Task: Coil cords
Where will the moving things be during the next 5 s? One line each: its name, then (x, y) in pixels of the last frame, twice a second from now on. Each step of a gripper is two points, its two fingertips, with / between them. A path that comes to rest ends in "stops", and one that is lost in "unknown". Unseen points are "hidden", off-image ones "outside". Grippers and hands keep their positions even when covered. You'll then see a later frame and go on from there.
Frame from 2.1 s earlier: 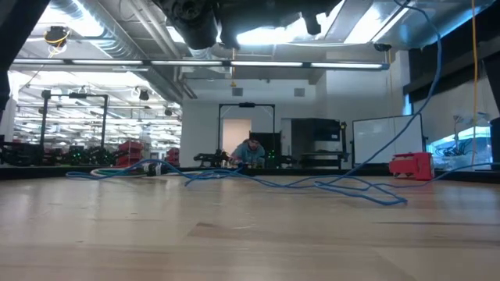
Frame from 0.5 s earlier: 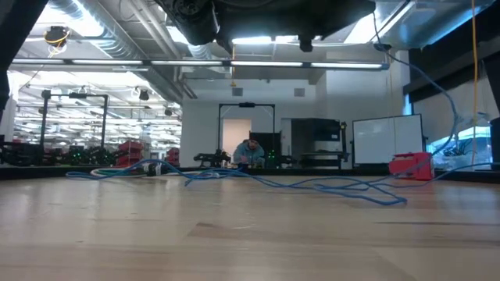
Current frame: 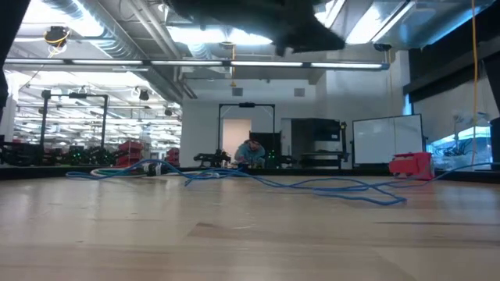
blue cable: (355, 180) (350, 168) (352, 167) (355, 168) (359, 169) (350, 165) (340, 162) (340, 163) (341, 164) (333, 161) (321, 156)
robot's left gripper: (341, 49)/(341, 49) (289, 34)/(289, 34) (293, 11)/(293, 11) outside (323, 3)/(323, 3) outside outside outside outside (324, 32)/(324, 32) (262, 26)/(262, 26)
robot's right gripper: outside outside (348, 27)/(348, 27) (307, 31)/(307, 31) outside outside outside outside outside outside outside

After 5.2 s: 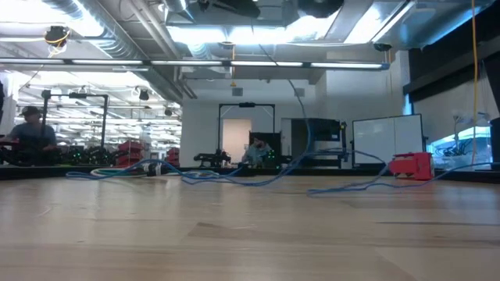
blue cable: (316, 154) (317, 157) (317, 154) (317, 147) (317, 143) (317, 140) (318, 136) (317, 136) (318, 131) (321, 125) (324, 118)
robot's left gripper: (258, 16)/(258, 15) outside outside outside (293, 20)/(296, 17) (298, 20)/(304, 12) (316, 32)/(320, 21) (321, 31)/(321, 31) (271, 53)/(271, 53) (247, 6)/(247, 6) outside
robot's right gripper: outside (306, 32)/(306, 32) (287, 11)/(287, 11) outside outside outside outside outside outside outside (285, 19)/(285, 19)

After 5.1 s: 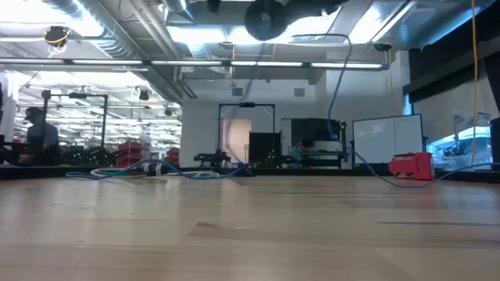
blue cable: (324, 117) (319, 123) (322, 114) (331, 101) (335, 92) (319, 106) (309, 138) (341, 137) (355, 138) (343, 141) (332, 144)
robot's left gripper: outside (288, 6)/(288, 6) outside (288, 6)/(288, 5) (281, 34)/(281, 33) (258, 84)/(258, 84) (223, 136)/(223, 136) (207, 135)/(209, 134) (250, 1)/outside outside outside
robot's right gripper: (278, 16)/(278, 16) outside outside outside outside outside outside outside outside outside outside

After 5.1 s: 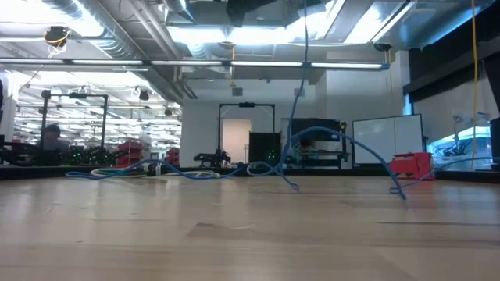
blue cable: (330, 144) (328, 145) (322, 148) (300, 158) (301, 145) (301, 136) (307, 123) (327, 134) (332, 141) (328, 145) (326, 144)
robot's left gripper: outside outside (292, 31)/(292, 30) (252, 44)/(252, 44) (241, 28)/(242, 28) (233, 16)/(233, 16) outside outside (308, 16)/(308, 16) (305, 29)/(305, 29) (295, 59)/(296, 59)
robot's right gripper: outside outside outside outside outside outside (298, 17)/(298, 17) (287, 14)/(287, 14) outside outside outside

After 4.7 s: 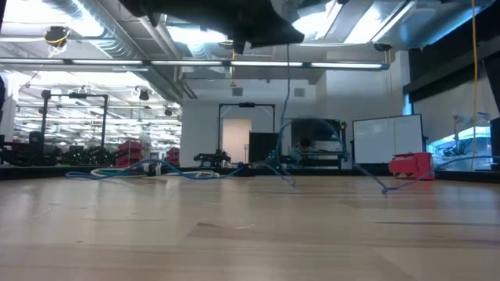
blue cable: (327, 147) (325, 143) (324, 139) (345, 136) (367, 122) (350, 131) (325, 149) (300, 165) (282, 167) (278, 168) (273, 165)
robot's left gripper: (302, 39)/(303, 39) (291, 69)/(291, 69) (291, 68)/(293, 66) (294, 30)/(299, 22) (309, 38)/(310, 28) (305, 95)/(305, 100) (301, 103)/(301, 103) (185, 180)/(185, 180) (150, 208)/(149, 209) stops

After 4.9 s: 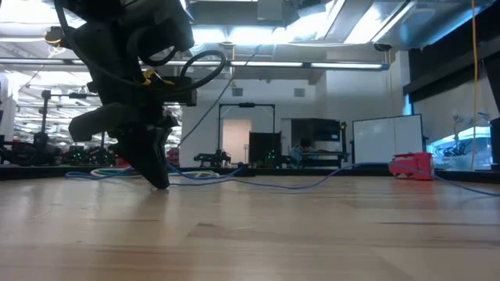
blue cable: (273, 165) (272, 164) (275, 161) (280, 157) (272, 158) (299, 160) (317, 161) (325, 164) (331, 166) stops
robot's left gripper: (152, 208)/(151, 209) (154, 207)/(153, 208) (160, 193)/(153, 200) (168, 112)/(163, 111) (114, 145)/(108, 144) (198, 94)/(191, 84) (249, 56)/(248, 48) outside (324, 2)/outside outside (343, 8)/(346, 4)

